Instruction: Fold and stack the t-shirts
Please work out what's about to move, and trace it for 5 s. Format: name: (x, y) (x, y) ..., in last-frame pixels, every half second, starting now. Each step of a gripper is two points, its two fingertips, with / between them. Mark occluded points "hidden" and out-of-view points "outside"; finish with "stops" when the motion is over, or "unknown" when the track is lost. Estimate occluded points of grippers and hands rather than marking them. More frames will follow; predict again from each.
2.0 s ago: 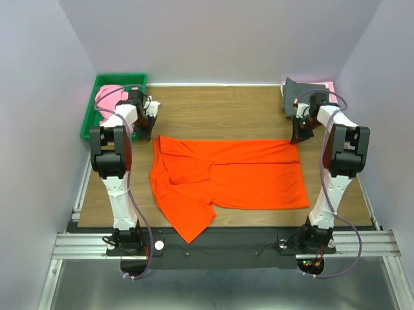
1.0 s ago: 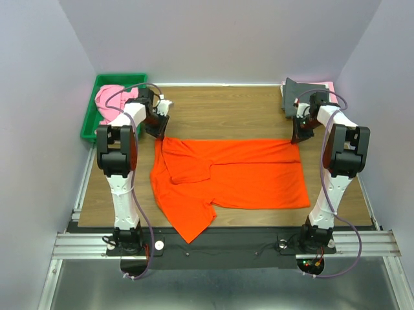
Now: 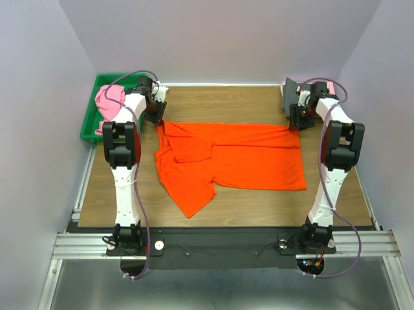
robot's left gripper: (156, 123)/(161, 124) (158, 122)/(165, 127) (176, 150)/(181, 156) (178, 158)/(180, 160) (186, 159)/(186, 159) (182, 163)/(185, 166) (194, 147)/(197, 149) (207, 155)/(211, 160) (210, 155)/(214, 159) (213, 156)/(213, 156) (216, 154)/(220, 158)
robot's right gripper: (290, 130)/(300, 129) (290, 122)/(302, 120) (287, 131)/(297, 131) (287, 135)/(296, 134) (285, 135)/(294, 135) (284, 135)/(293, 134) (283, 139)/(291, 139) stops

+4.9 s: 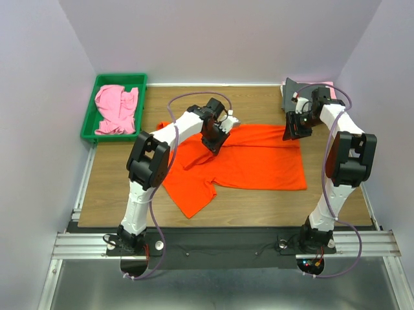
orange t-shirt: (223, 160) (224, 155) (224, 150) (225, 145) stops
robot's left gripper: (216, 154)/(217, 155) (208, 145)/(211, 148) (179, 143)/(182, 144) (174, 131)/(180, 135) (182, 173)/(184, 181) (178, 170)/(181, 177) (177, 170)/(180, 177) (174, 168)/(178, 175) (174, 168)/(178, 175) stops
robot's right gripper: (283, 139)/(291, 139) (283, 141)/(290, 141) (280, 144)/(286, 143) (280, 135)/(289, 133) (296, 164)/(302, 159) (298, 170)/(303, 165) (302, 163)/(306, 158) (297, 173)/(301, 168) (299, 174)/(302, 169) (300, 170)/(302, 165) (300, 171)/(301, 168)

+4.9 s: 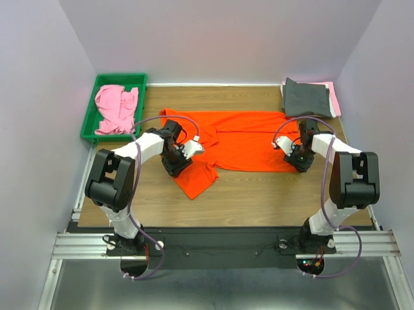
orange t-shirt: (225, 145) (224, 145) (224, 147) (223, 150) (223, 156) (223, 150) (223, 148) (223, 147) (223, 147) (223, 149) (224, 151)
robot's left gripper: (174, 170)/(178, 177) (174, 174)/(174, 175) (169, 175)/(169, 175) (169, 170)/(169, 170) (163, 179)/(163, 179) (163, 153)/(163, 153) (164, 144)/(164, 144) (162, 143)/(165, 146) (153, 155)/(157, 158) (159, 168)/(159, 168) (157, 169)/(159, 171)
robot's right gripper: (299, 171)/(301, 167) (301, 168)/(301, 168) (301, 169)/(301, 169) (301, 166)/(301, 166) (305, 173)/(305, 173) (303, 158)/(303, 158) (298, 145)/(298, 145) (293, 146)/(297, 141) (297, 149)/(303, 146) (294, 159)/(294, 159) (296, 163)/(302, 162)

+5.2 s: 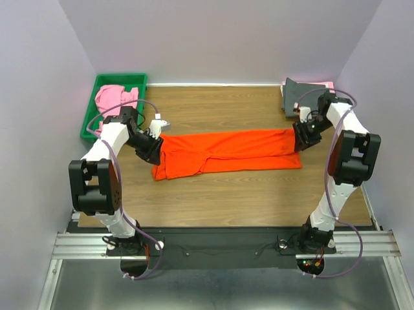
robot's left gripper: (157, 162)/(160, 164) (165, 177)/(169, 180) (169, 178)/(172, 179) (172, 166)/(172, 166) (179, 141)/(179, 141) (176, 131)/(176, 131) (174, 131)/(174, 131) (173, 132)/(173, 132) (172, 133)/(172, 133) (174, 136)/(174, 136) (175, 135)/(175, 135)
robot's right gripper: (295, 151)/(301, 150) (260, 157)/(264, 156) (247, 160)/(251, 159) (248, 160)/(252, 159) (252, 158)/(256, 156) (276, 156)/(279, 155) (279, 157)/(280, 156) (281, 156)/(282, 155) (278, 143)/(282, 141) (230, 130)/(236, 123) (193, 142)/(196, 133)

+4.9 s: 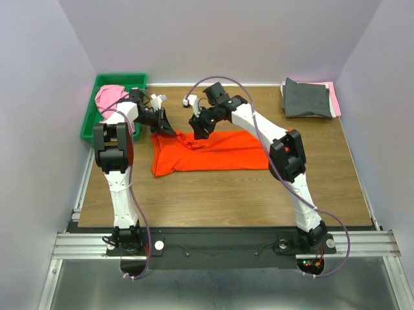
orange t-shirt: (224, 151) (224, 151) (224, 151) (224, 151) (224, 151) (224, 151) (224, 151) (223, 148) (221, 156) (219, 155) (216, 167)
robot's left gripper: (175, 135)/(175, 135) (175, 134)/(175, 134) (175, 133)/(175, 133) (175, 133)/(175, 133) (171, 142)/(171, 142) (168, 156)/(170, 156) (173, 144)/(175, 144) (176, 150)/(177, 150) (185, 118)/(188, 119) (185, 113)/(187, 114) (188, 135)/(189, 135)
robot's right gripper: (195, 139)/(199, 130) (191, 143)/(194, 135) (189, 143)/(191, 138) (193, 144)/(193, 144) (197, 137)/(197, 137) (199, 149)/(199, 146) (213, 131)/(215, 127) (256, 145)/(257, 144) (238, 175)/(240, 172) (245, 171)/(246, 170) (231, 201)/(232, 199)

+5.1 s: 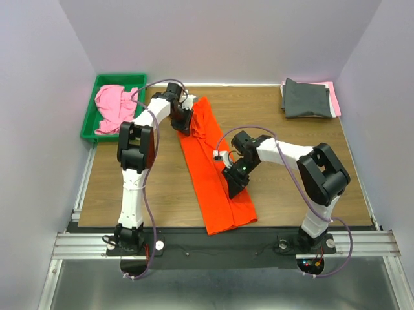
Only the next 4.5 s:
orange t-shirt: (215, 170) (214, 157) (214, 156) (214, 156) (218, 146) (217, 139) stops
robot's left gripper: (188, 134)/(190, 135) (198, 113)/(201, 115) (194, 109)/(196, 110) (192, 130)/(194, 131) (197, 123)/(198, 123) (196, 116)/(200, 117) (189, 99)/(204, 106) (171, 83)/(188, 100) (198, 172)/(200, 187) (201, 181)/(202, 192)
robot's right gripper: (230, 198)/(231, 196) (233, 170)/(235, 168) (229, 164)/(231, 163) (230, 163)/(232, 161) (232, 154)/(235, 152) (232, 147)/(235, 146) (231, 134)/(241, 127) (240, 127)/(249, 111) (246, 193)/(244, 178) (246, 194)/(243, 182)

